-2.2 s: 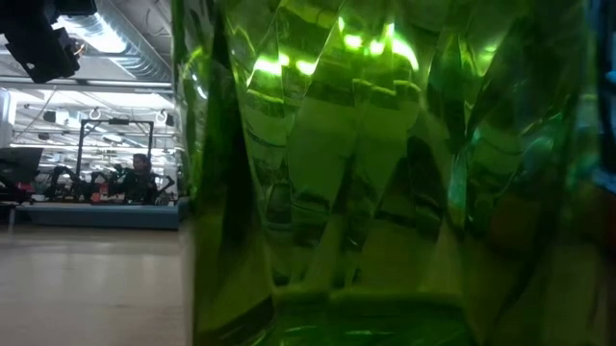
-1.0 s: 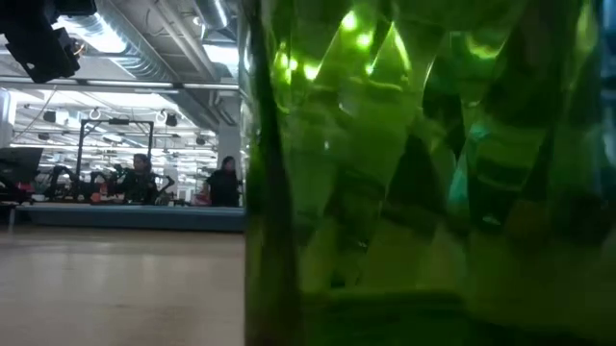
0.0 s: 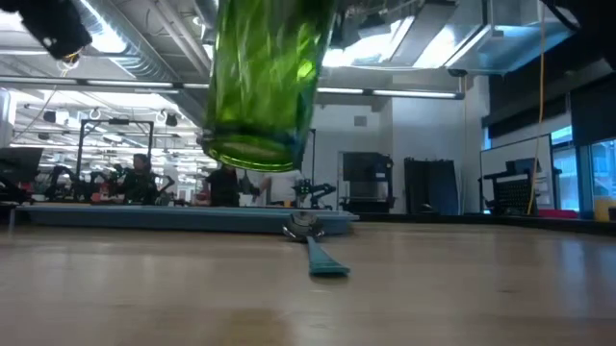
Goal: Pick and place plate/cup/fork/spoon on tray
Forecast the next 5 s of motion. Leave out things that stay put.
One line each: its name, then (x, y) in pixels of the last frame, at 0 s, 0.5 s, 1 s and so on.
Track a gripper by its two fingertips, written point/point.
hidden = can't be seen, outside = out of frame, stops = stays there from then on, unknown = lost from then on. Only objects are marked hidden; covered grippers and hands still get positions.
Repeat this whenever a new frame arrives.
green faceted cup: (268, 69) (245, 93) (223, 117) (225, 148) (300, 151) (325, 159) (324, 173) (321, 177) stops
robot's left gripper: (85, 46)/(80, 38) (107, 30)/(103, 24) (125, 31)/(124, 25) stops
robot's right gripper: (286, 44)/(286, 45) (252, 77)/(252, 78) (247, 87)/(247, 88) (242, 132)/(242, 132) (316, 118)/(316, 118) (334, 131)/(334, 131) (331, 154)/(332, 154) (326, 153)/(329, 154) (324, 132)/(327, 133) (325, 110)/(325, 110) (320, 174)/(320, 174)

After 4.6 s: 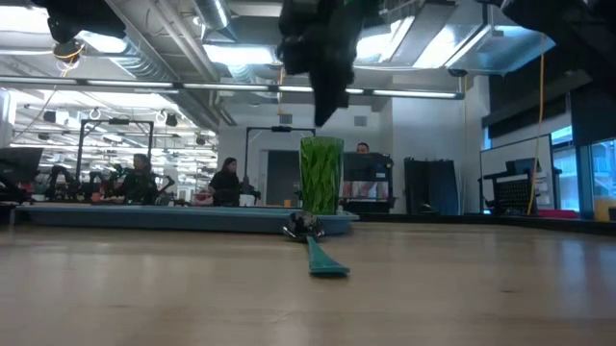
robot's left gripper: (126, 34)/(126, 29) (127, 34)/(126, 29) (123, 34)/(123, 29) (113, 35)/(111, 29) (107, 34)/(105, 28) stops
robot's right gripper: (318, 127)/(318, 127) (326, 174)/(326, 174) (342, 164)/(342, 164) (286, 158)/(297, 165) (283, 201)/(298, 209) (218, 169)/(232, 181) (238, 168)/(254, 179) (308, 170)/(326, 175) (307, 218)/(326, 221) (299, 236)/(317, 239) (290, 260)/(309, 262)

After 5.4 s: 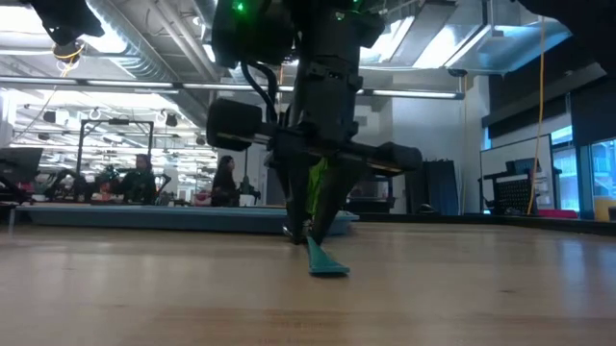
green faceted cup: (321, 178) hidden (321, 178) (321, 178) (321, 178) (321, 178) (321, 178) (321, 178) (321, 178) (327, 178) (347, 177)
spoon with teal handle: (315, 245) (323, 245) (301, 187) (298, 192) (295, 201) (300, 212) (300, 212) (300, 212) (301, 212) (304, 212) (321, 212)
blue-grey tray: (188, 219) (188, 219) (188, 219) (188, 219) (188, 219) (188, 219) (188, 219) (188, 219) (188, 219) (194, 221) (215, 223)
robot's left gripper: (103, 34)/(100, 28) (103, 34)/(100, 28) (101, 34)/(97, 27) (101, 34)/(97, 27) (96, 33)/(92, 27) (97, 33)/(92, 27) (96, 33)/(92, 26) (92, 44)/(88, 39) (127, 39)/(125, 34) (143, 39)/(143, 34) (146, 42)/(146, 37)
robot's right gripper: (293, 259)/(309, 261) (303, 256)/(304, 256) (292, 198)/(292, 198) (296, 192)/(297, 192) (294, 195)/(295, 195) (299, 222)/(300, 222) (287, 208)/(294, 210) (311, 189)/(319, 189) (331, 215)/(333, 215) (340, 234)/(340, 234) (410, 229)/(410, 228)

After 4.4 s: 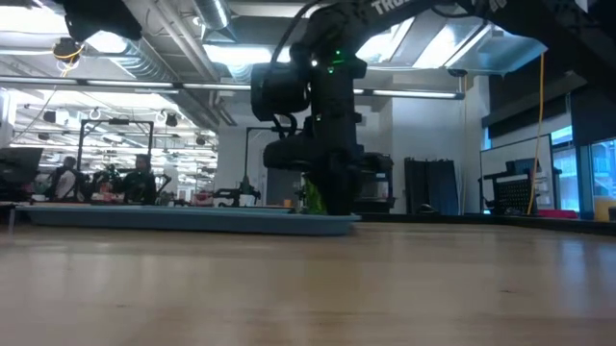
green faceted cup: (323, 178) (343, 177) (358, 176) stops
spoon with teal handle: (301, 212) (317, 212) (330, 212) stops
blue-grey tray: (190, 220) (210, 222) (227, 224) stops
robot's left gripper: (142, 37)/(142, 32) (146, 42)/(146, 37) (146, 42)/(146, 37) outside (283, 8)/(285, 5) (317, 56)/(317, 55) (319, 55)/(318, 55) (342, 78)/(341, 78) (354, 115)/(353, 115) (362, 118)/(361, 119) (362, 118)/(361, 119)
robot's right gripper: (336, 232)/(336, 232) (394, 232)/(394, 232) (414, 183)/(414, 183) (418, 56)/(418, 57) outside/(443, 0) outside stops

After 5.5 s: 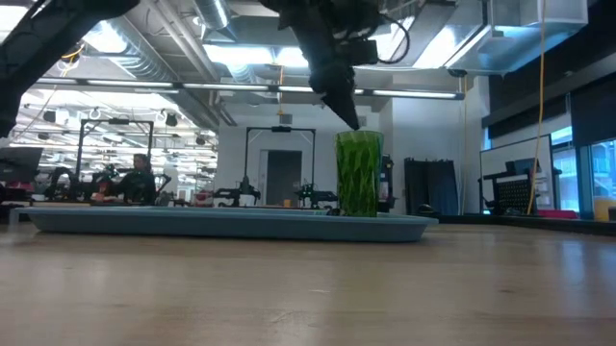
green faceted cup: (358, 176) (357, 175) (349, 171) (307, 144) (247, 116) (215, 124) (200, 147) (185, 171) stops
robot's left gripper: (358, 127)/(358, 128) (358, 132)/(358, 133) (356, 143)/(356, 143) (320, 111)/(320, 111) (265, 68)/(265, 68) (209, 94)/(209, 94) (194, 139)/(194, 139) (189, 143)/(189, 142) (194, 123)/(195, 122) (176, 58)/(176, 56) (174, 39)/(174, 37)
robot's right gripper: outside outside outside outside outside outside outside outside outside outside (546, 23)/(544, 29)

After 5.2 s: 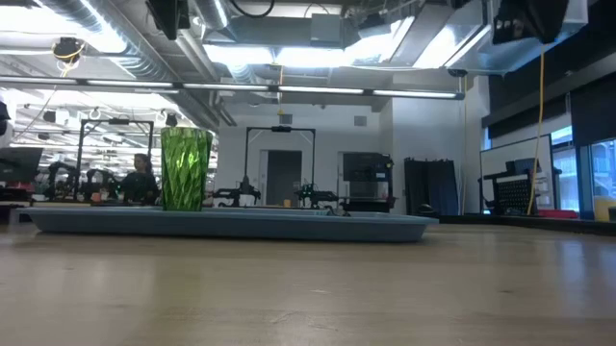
orange plate: hidden hidden hidden hidden hidden hidden hidden (602, 197) (491, 38) (261, 97) (213, 182)
robot's left gripper: (174, 39)/(173, 36) (174, 39)/(174, 36) (174, 39)/(174, 36) (176, 39)/(175, 36) (176, 39)/(176, 36) (177, 39)/(177, 36) (177, 38)/(176, 36) outside outside outside outside
robot's right gripper: (554, 48)/(551, 54) (585, 80)/(578, 87) outside/(596, 149) outside/(614, 213) outside outside outside (608, 239)/(607, 239) (463, 128)/(463, 129) (305, 134)/(305, 134) (268, 175)/(269, 175)

